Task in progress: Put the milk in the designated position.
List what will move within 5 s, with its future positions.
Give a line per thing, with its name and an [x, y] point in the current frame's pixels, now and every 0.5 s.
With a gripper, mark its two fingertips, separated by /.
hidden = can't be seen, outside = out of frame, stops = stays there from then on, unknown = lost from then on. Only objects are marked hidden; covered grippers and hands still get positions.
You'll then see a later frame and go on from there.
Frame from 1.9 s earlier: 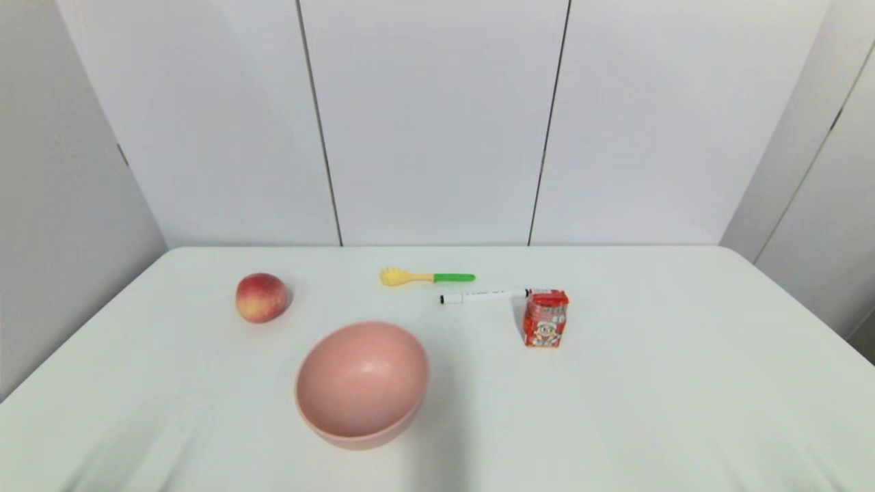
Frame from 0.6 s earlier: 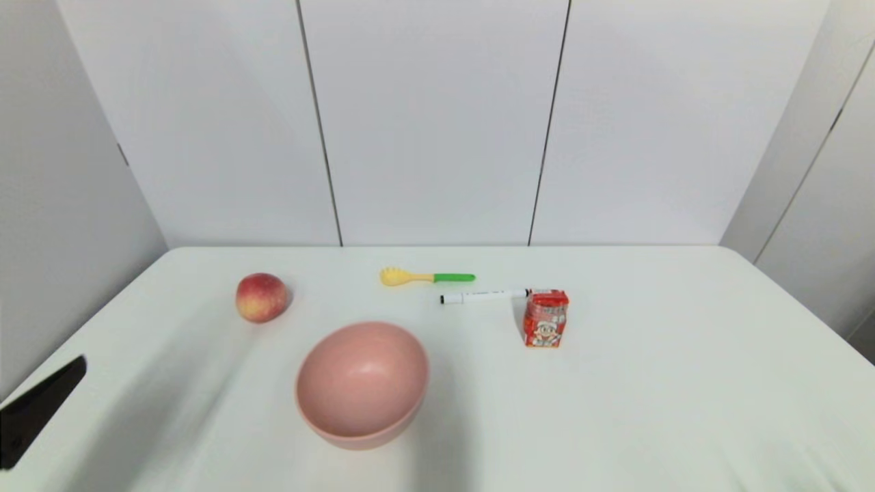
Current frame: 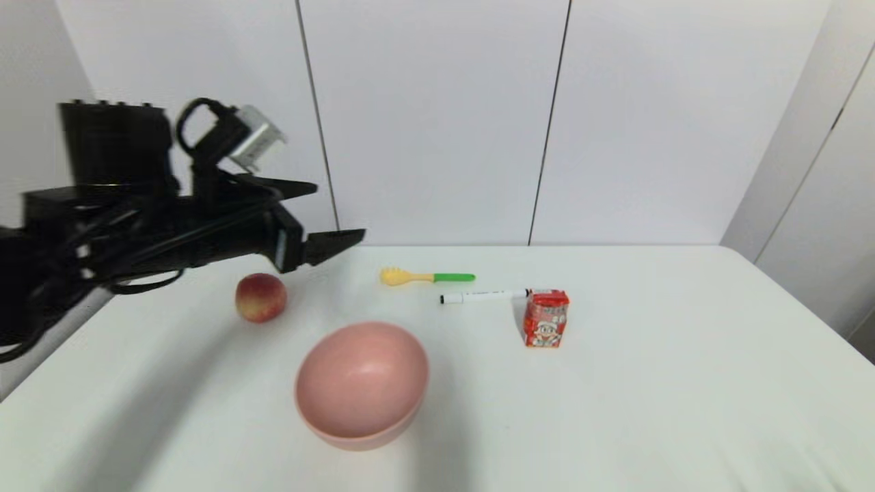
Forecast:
red milk carton: [545, 318] [545, 318] [545, 318] [545, 318] [545, 318] [545, 318] [545, 318] [541, 302] [529, 258] [517, 214] [355, 210]
robot's left gripper: [310, 192]/[357, 236] [463, 208]/[503, 250] [511, 254]/[547, 300] [529, 272]/[561, 320] [540, 280]/[571, 328] [541, 289]/[571, 335] [543, 298]/[567, 336] [554, 304]/[560, 313] [562, 282]/[567, 290] [545, 200]/[554, 207] [380, 195]/[390, 201]

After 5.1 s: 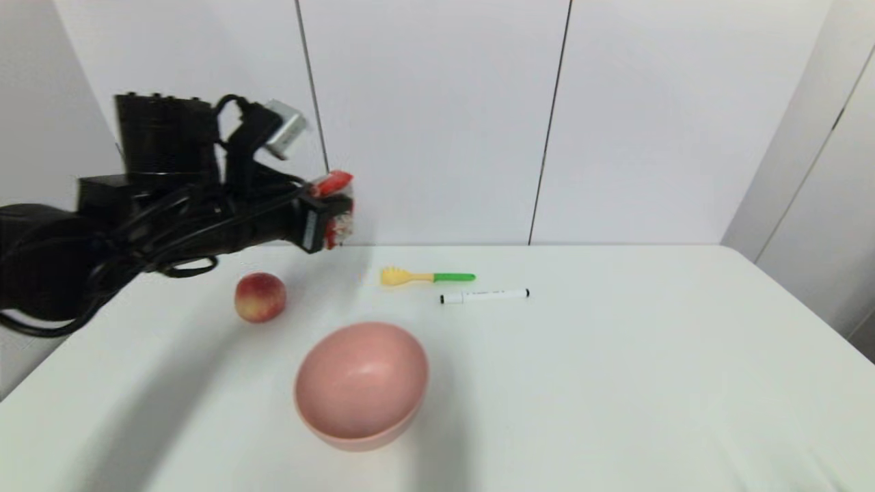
red milk carton: [328, 210] [220, 287] [238, 343] [256, 359] [258, 365] [258, 374] [258, 383] stops
robot's left gripper: [350, 197]/[360, 203] [224, 271]/[236, 276] [252, 326]/[261, 332] [268, 342]/[277, 348] [271, 348]/[280, 354] [264, 350]/[287, 366] [251, 340]/[289, 366] [201, 327]/[252, 357] [52, 366]/[145, 396] outside outside

